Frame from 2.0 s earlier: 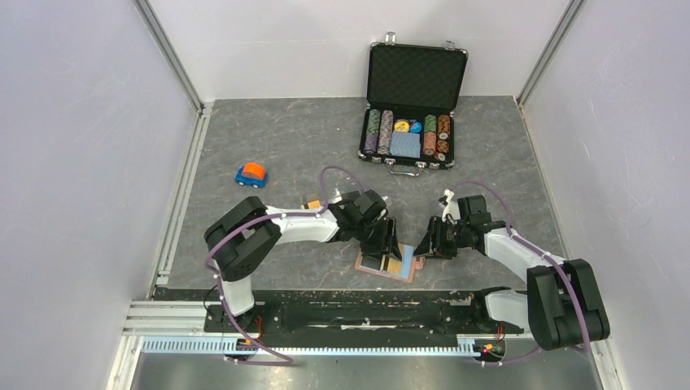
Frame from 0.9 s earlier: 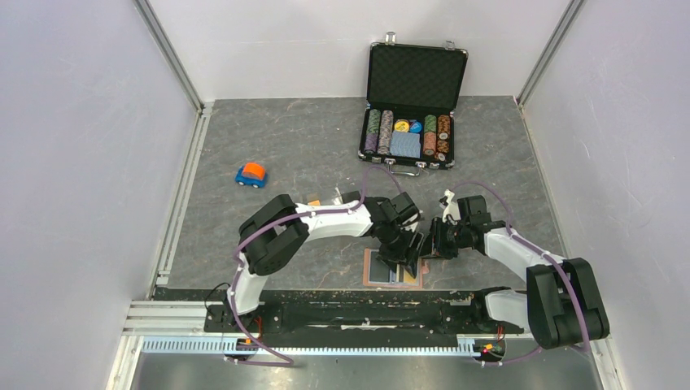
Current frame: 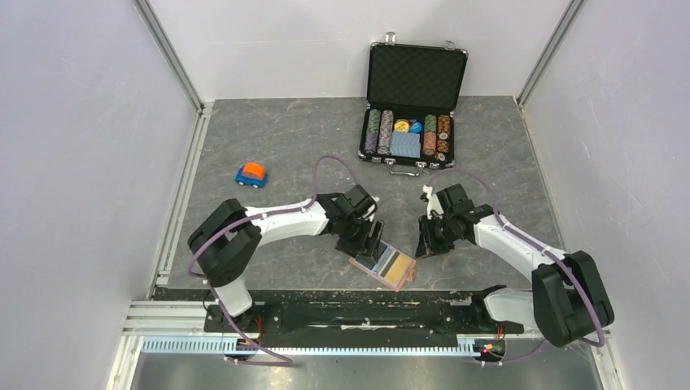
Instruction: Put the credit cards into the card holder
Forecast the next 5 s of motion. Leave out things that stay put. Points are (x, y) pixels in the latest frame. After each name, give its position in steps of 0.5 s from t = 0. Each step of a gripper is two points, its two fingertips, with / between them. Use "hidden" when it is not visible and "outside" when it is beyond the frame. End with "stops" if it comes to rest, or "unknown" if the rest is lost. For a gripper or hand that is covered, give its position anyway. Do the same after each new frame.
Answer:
black card: (372, 256) (371, 255) (371, 254) (379, 256) (383, 255) (391, 255) hidden hidden hidden hidden hidden
robot's left gripper: (357, 256)/(377, 261) (363, 247)/(372, 248) (361, 249)/(373, 250) (369, 255)/(371, 255) (378, 253)/(380, 253) (393, 266)/(397, 267) (396, 241)/(404, 241) (361, 207)/(369, 202) (323, 199)/(335, 196) (303, 206)/(313, 205) (294, 216)/(303, 215)
robot's right gripper: (416, 255)/(420, 255) (405, 263)/(405, 263) (403, 265)/(403, 265) (402, 266)/(402, 266) (402, 266)/(402, 266) (417, 251)/(417, 251) (411, 235)/(414, 235) (383, 209)/(391, 207) (353, 183)/(363, 181) (329, 210)/(338, 207) (325, 216)/(334, 214)

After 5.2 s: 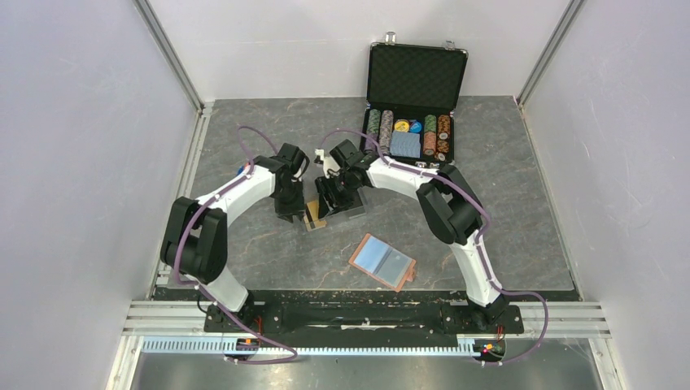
gold card with black stripe: (314, 215) (312, 216) (313, 215) (318, 212) (329, 206) (339, 201) (345, 201) (346, 203) (346, 205) (361, 224) (376, 245)
robot's left gripper: (294, 221)/(301, 220) (300, 225)/(303, 224) (302, 224)/(303, 224) (302, 224)/(303, 224) (301, 215)/(314, 213) (316, 208)/(331, 201) (336, 199)/(342, 193) (341, 198)/(342, 195) (344, 206)/(344, 206) (358, 218)/(358, 218) (374, 248)/(374, 248)
robot's right gripper: (320, 218)/(329, 215) (318, 220)/(319, 219) (323, 218)/(324, 218) (326, 216)/(326, 216) (336, 208)/(336, 208) (348, 202)/(348, 202) (354, 207)/(354, 207) (356, 211)/(356, 211) (355, 210)/(355, 210) (376, 221)/(393, 220) (408, 267)/(433, 262)

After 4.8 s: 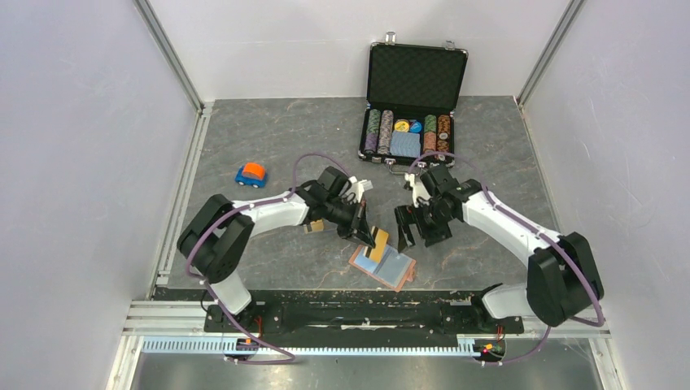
robot's left gripper: (374, 245)/(374, 245) (375, 246)/(375, 246) (373, 247)/(373, 247) (370, 250)/(370, 250) (372, 246)/(372, 246) (376, 253)/(376, 253) (374, 260)/(374, 260) (376, 257)/(376, 257) stops
robot's right gripper: (399, 250)/(424, 245) (409, 276)/(430, 270) (415, 269)/(415, 269) (412, 249)/(412, 249) (420, 259)/(420, 259) (413, 260)/(426, 258) (407, 263)/(431, 259) (405, 262)/(425, 260) (408, 263)/(419, 261) (414, 265)/(416, 264) (414, 265)/(415, 265)

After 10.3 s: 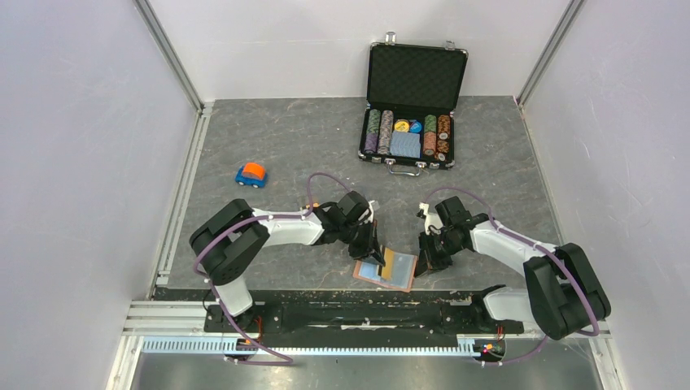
robot's left gripper: (384, 264)/(384, 264) (387, 266)/(387, 266) (390, 266)/(390, 266) (389, 266)/(389, 266) (385, 264)/(385, 264) (385, 264)/(385, 264) (386, 265)/(386, 265) (381, 267)/(388, 267) (379, 267)/(391, 270) (385, 274)/(400, 278) (372, 265)/(391, 274)
robot's right gripper: (416, 274)/(416, 274) (417, 273)/(417, 273) (417, 273)/(417, 273) (417, 273)/(417, 273) (414, 268)/(423, 267) (417, 264)/(426, 263) (413, 259)/(429, 257) (412, 266)/(418, 265) stops

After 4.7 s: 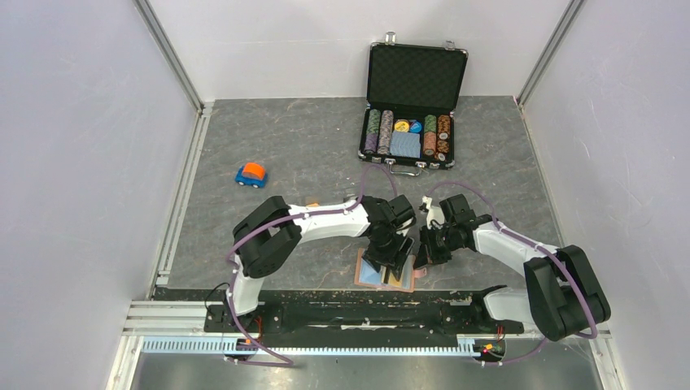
robot's left gripper: (380, 271)/(398, 278) (377, 266)/(392, 273) (390, 272)/(402, 278) (368, 260)/(384, 264) (356, 262)/(371, 260) (372, 258)/(380, 256) (385, 257)/(385, 257) (362, 250)/(365, 250) (389, 263)/(398, 263) (396, 265)/(401, 265) (397, 264)/(406, 264)
robot's right gripper: (414, 266)/(414, 266) (414, 266)/(415, 266) (415, 267)/(415, 267) (416, 256)/(421, 255) (410, 262)/(410, 262) (408, 270)/(408, 270) (408, 266)/(408, 266) (404, 243)/(404, 243) (404, 243)/(404, 243) (401, 251)/(401, 251) (400, 255)/(400, 255)

